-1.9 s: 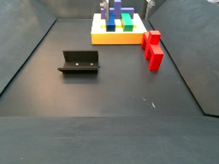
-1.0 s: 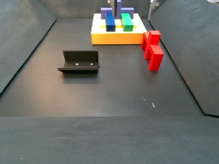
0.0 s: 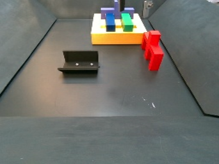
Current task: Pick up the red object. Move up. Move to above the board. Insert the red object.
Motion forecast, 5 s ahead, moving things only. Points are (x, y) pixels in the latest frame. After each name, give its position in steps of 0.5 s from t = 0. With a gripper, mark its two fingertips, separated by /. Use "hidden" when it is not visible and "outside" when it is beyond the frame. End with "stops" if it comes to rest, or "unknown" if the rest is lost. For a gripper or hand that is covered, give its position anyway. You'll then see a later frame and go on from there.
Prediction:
red three-legged block: (153, 50) (153, 50) (153, 50) (153, 50) (153, 50) (153, 50) (153, 49) (153, 49) (152, 49) (151, 48) (152, 41)
gripper: (121, 10)/(143, 16) (132, 19)/(149, 26) (143, 29)/(153, 39) (148, 33)/(152, 43) (151, 34)/(156, 44) (148, 33)/(154, 43) (149, 34)/(154, 44) (150, 36)/(153, 41) (150, 36)/(152, 41) (148, 35)/(150, 39) (149, 31)/(151, 35)

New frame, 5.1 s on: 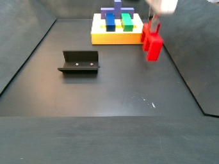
red three-legged block: (152, 39) (161, 12) (168, 1) hidden hidden hidden hidden hidden hidden (118, 3) (119, 7)
gripper: (150, 26)/(152, 30) outside outside outside outside outside outside outside outside outside outside

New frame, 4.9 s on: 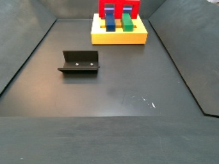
gripper: outside outside outside outside outside outside outside (114, 0)/(124, 0) stops

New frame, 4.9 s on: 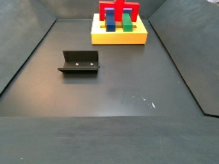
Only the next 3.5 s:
red three-legged block: (119, 9) (120, 10) (120, 12) (119, 15) stops
gripper: (114, 0)/(124, 0) (115, 0)/(124, 0) (116, 3)/(125, 3) (114, 8)/(123, 8) stops

